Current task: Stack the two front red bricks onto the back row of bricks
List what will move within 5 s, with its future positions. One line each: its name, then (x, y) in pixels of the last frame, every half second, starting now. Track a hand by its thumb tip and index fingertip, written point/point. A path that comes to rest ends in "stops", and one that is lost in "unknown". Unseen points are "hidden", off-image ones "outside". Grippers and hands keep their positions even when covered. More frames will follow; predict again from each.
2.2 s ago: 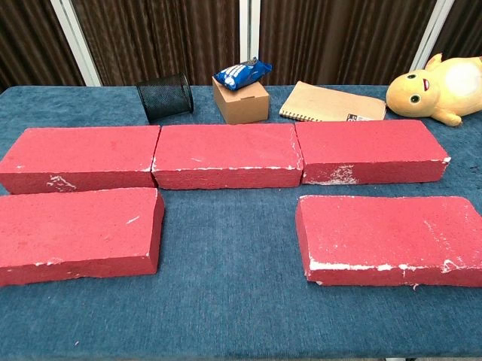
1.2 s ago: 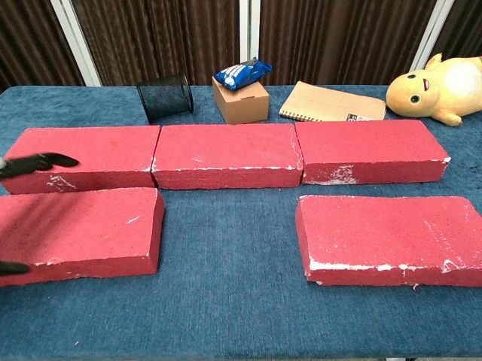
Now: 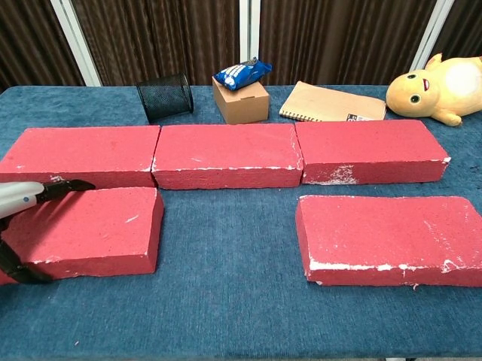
red foam brick: (60, 235) (65, 225) (80, 129) (113, 116) (122, 127) (124, 131) (125, 133) (127, 135) stops
left robot hand: (52, 279)/(96, 187) (56, 267)/(98, 175) (68, 168)/(116, 80) (105, 147)/(149, 74) (118, 155)/(153, 90) (120, 159)/(153, 95) (122, 161)/(155, 97) (124, 163)/(157, 98) (126, 164)/(158, 100) (126, 165)/(157, 101) (124, 168)/(157, 103)

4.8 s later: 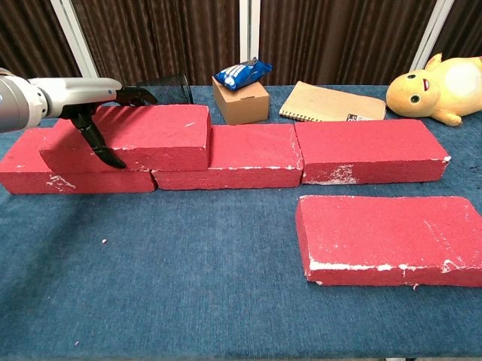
red foam brick with chipped white edge: (401, 240) (401, 240) (401, 240) (401, 240) (401, 240) (401, 240) (401, 240) (400, 240) (398, 238) (396, 227) (397, 204)
left robot hand: (125, 166)/(157, 102) (122, 171)/(158, 104) (126, 165)/(161, 98) (113, 157)/(151, 85) (62, 133)/(103, 47) outside outside outside outside outside outside
right robot hand: outside outside outside outside outside outside (477, 269)/(413, 173) (458, 273)/(394, 178) (440, 276)/(377, 184) (424, 268)/(362, 179) (421, 244)/(363, 150)

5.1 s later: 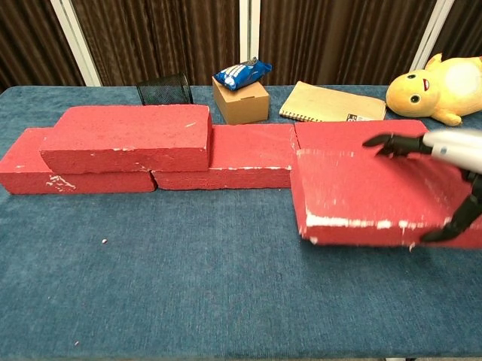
red foam brick with chipped white edge: (397, 199) (377, 112) (338, 116) (311, 123) (296, 130) (289, 130) (285, 132) stops
right robot hand: (421, 239)/(363, 144) (403, 141)/(346, 60) (360, 141)/(310, 68) (330, 148)/(287, 75) (314, 153)/(270, 85) (307, 154)/(265, 88) (304, 155)/(262, 90) (303, 157)/(261, 93) (303, 155)/(262, 91) (330, 135)/(286, 59) (425, 111)/(374, 13)

